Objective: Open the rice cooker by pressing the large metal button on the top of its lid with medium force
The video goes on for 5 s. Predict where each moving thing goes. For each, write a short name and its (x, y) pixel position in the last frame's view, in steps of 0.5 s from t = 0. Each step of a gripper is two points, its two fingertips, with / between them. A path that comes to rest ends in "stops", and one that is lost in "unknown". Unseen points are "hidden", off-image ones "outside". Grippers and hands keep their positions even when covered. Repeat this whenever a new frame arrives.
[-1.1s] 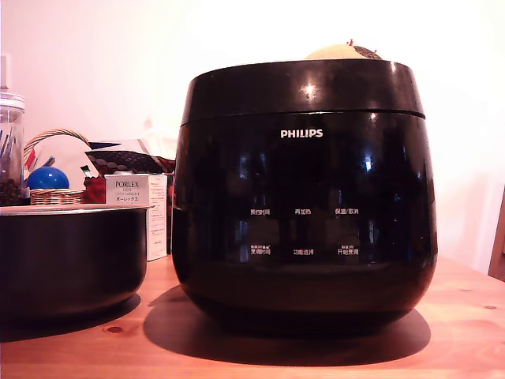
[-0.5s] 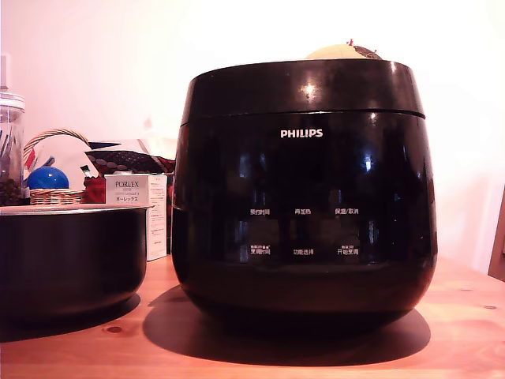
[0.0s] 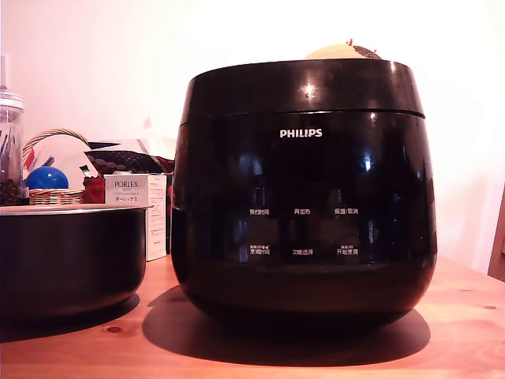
black rice cooker lid: (302, 88) (302, 88) (302, 88) (302, 88) (302, 88) (302, 88) (302, 88) (302, 88) (302, 88) (302, 79) (301, 64)
black robot gripper: outside outside outside (246, 11)/(243, 7) (270, 31)/(267, 28) (299, 57)/(296, 54) (313, 67)/(310, 64) (314, 71)/(310, 67) (312, 73)/(309, 70) (301, 49)/(297, 46) (279, 9)/(276, 6)

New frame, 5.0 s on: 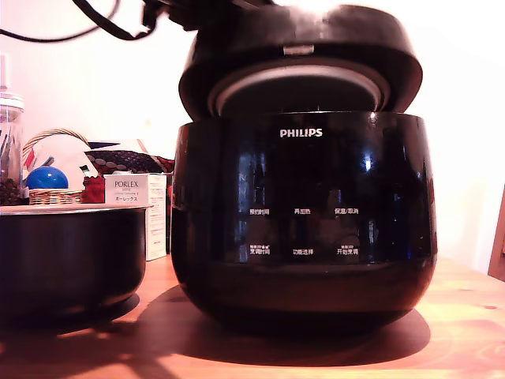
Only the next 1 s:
black rice cooker lid: (301, 64) (298, 52) (294, 54)
black robot gripper: (279, 9)/(276, 6) (213, 2)/(210, 1) outside

